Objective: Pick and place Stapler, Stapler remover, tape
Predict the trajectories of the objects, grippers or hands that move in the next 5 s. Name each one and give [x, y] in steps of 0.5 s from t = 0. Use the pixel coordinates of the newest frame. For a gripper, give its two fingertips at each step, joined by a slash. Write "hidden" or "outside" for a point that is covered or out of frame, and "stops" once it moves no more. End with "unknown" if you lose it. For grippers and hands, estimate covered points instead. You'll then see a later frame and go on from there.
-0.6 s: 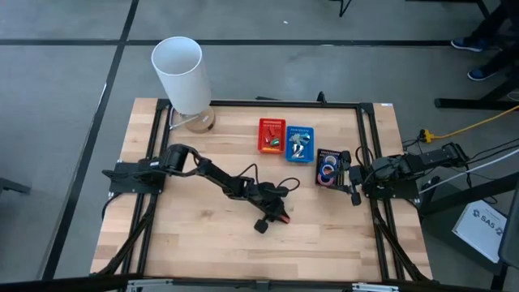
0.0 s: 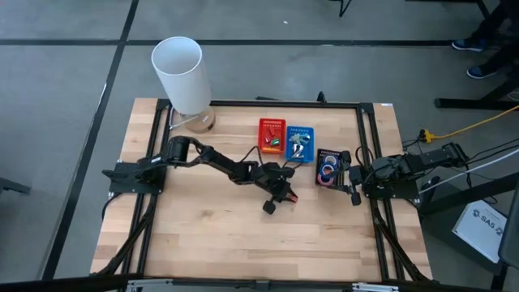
red stapler remover: [292, 197] [287, 179] [281, 161] [276, 144] [274, 143] stops
robot's left gripper: [296, 199]/[295, 201] [299, 182]/[298, 185] [291, 161]/[290, 164] [278, 135]/[278, 138] [275, 134]/[276, 138] [281, 133]/[281, 141] [276, 134]/[276, 144] [257, 148]/[258, 158] [236, 152]/[237, 162] [223, 156]/[224, 165] [217, 155]/[217, 165]

